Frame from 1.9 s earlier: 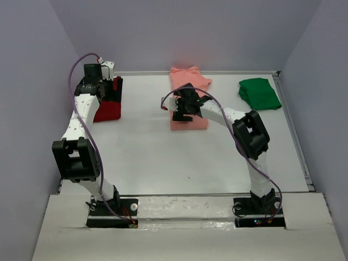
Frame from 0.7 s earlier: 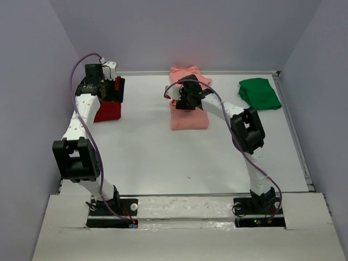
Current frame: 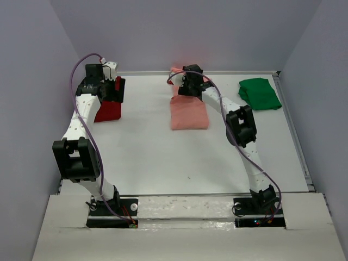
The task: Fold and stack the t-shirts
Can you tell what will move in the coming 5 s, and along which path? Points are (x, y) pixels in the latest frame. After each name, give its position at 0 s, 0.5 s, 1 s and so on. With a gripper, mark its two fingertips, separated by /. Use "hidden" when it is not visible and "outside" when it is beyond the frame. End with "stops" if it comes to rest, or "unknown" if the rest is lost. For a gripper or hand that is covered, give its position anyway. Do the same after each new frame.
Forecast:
robot's left gripper: (104, 95)/(122, 98) (105, 95)/(123, 98) (107, 101)/(125, 104) (118, 103)/(135, 109) (120, 106)/(137, 112) (126, 101)/(142, 109) (136, 100)/(150, 109) (155, 120)/(164, 125) (162, 122)/(169, 127) (169, 121)/(174, 124) (170, 128)/(173, 130)
robot's right gripper: (194, 87)/(197, 72) (202, 85)/(207, 69) (206, 112)/(210, 94) (201, 116)/(204, 99) (200, 120)/(200, 105) (195, 108)/(195, 92) (208, 90)/(215, 74) (214, 103)/(226, 90) (213, 111)/(224, 104) (205, 123)/(213, 120) (202, 123)/(209, 121)

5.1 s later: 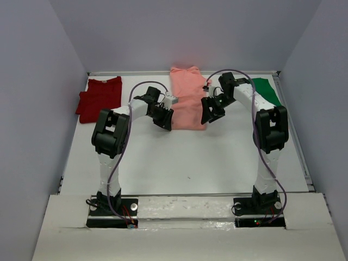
robot's left gripper: (169, 129)/(172, 130) (169, 130)/(169, 130) (169, 128)/(169, 128) (169, 128)/(169, 128) (169, 127)/(169, 127) (169, 127)/(169, 127) (169, 119)/(169, 119) (169, 119)/(169, 119) (166, 119)/(172, 123) (166, 120)/(176, 126) (169, 123)/(177, 128)
robot's right gripper: (201, 123)/(209, 122) (202, 129)/(209, 128) (202, 130)/(208, 129) (202, 129)/(205, 129) (203, 131)/(205, 130) (204, 130)/(204, 130) (205, 125)/(205, 125) (202, 124)/(210, 122) (202, 123)/(209, 122) (202, 127)/(208, 125) (201, 126)/(207, 125)

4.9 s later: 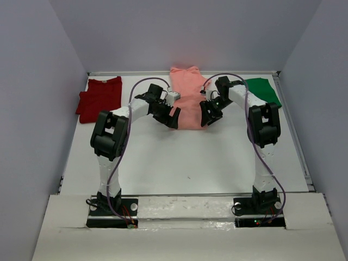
pink t-shirt: (188, 98) (188, 98) (188, 98) (188, 98) (188, 98) (188, 98) (188, 98) (189, 96) (189, 92) (190, 86) (189, 88)
robot's left gripper: (167, 122)/(178, 128) (171, 127)/(176, 129) (174, 128)/(174, 128) (174, 128)/(174, 128) (174, 128)/(174, 128) (174, 127)/(174, 127) (174, 128)/(174, 128) (173, 124)/(173, 124) (173, 110)/(173, 110) (172, 95)/(172, 95) (171, 95)/(171, 95)
robot's right gripper: (201, 126)/(207, 125) (201, 126)/(207, 125) (202, 126)/(207, 125) (202, 126)/(206, 125) (203, 133)/(206, 133) (203, 130)/(207, 130) (203, 128)/(204, 127) (204, 127)/(204, 127) (207, 110)/(207, 110) (208, 97)/(208, 97) (206, 97)/(206, 97)

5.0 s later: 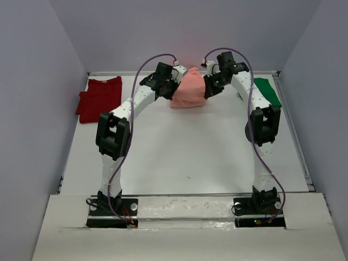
robot's left gripper: (171, 95)/(171, 95) (172, 88)/(172, 88) (171, 86)/(171, 86) (172, 85)/(172, 85) (173, 83)/(173, 83) (166, 82)/(176, 91) (164, 80)/(175, 89) (148, 68)/(163, 76) (122, 84)/(139, 90) (119, 83)/(137, 88) (120, 87)/(138, 91)
robot's right gripper: (206, 97)/(206, 97) (206, 92)/(206, 92) (204, 89)/(204, 89) (202, 89)/(202, 89) (203, 87)/(203, 87) (199, 91)/(210, 82) (201, 89)/(213, 80) (203, 72)/(216, 61) (200, 98)/(210, 84) (195, 103)/(198, 86) (195, 92)/(195, 78)

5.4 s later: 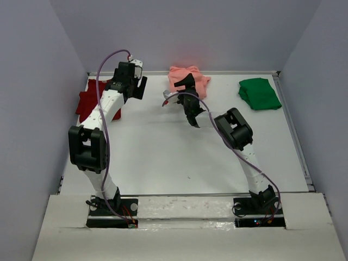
robot's left gripper: (120, 88)/(138, 93) (122, 90)/(139, 95) (123, 92)/(140, 97) (123, 90)/(141, 95) (126, 89)/(143, 94) (128, 91)/(144, 96) (128, 91)/(144, 96) (128, 91)/(144, 96) (129, 91)/(145, 97) (129, 91)/(146, 97) (132, 90)/(148, 97)
robot's right gripper: (190, 86)/(189, 74) (191, 94)/(191, 81) (192, 99)/(193, 85) (195, 89)/(197, 74) (192, 101)/(197, 83) (190, 118)/(194, 102) (188, 119)/(191, 103) (190, 108)/(193, 98) (197, 103)/(197, 103) (197, 104)/(197, 104) (201, 106)/(201, 106)

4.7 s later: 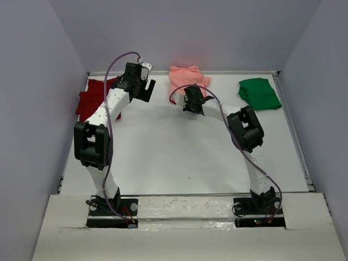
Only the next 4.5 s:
pink t-shirt: (189, 84) (189, 84) (189, 85) (189, 85) (189, 88) (190, 92) (191, 94) stops
robot's right gripper: (198, 106)/(198, 106) (199, 107)/(202, 101) (192, 85)/(196, 75) (190, 87)/(199, 76) (193, 99)/(203, 90) (195, 115)/(204, 107) (198, 107)/(208, 97) (189, 90)/(198, 80) (193, 88)/(198, 82) (194, 94)/(198, 89)

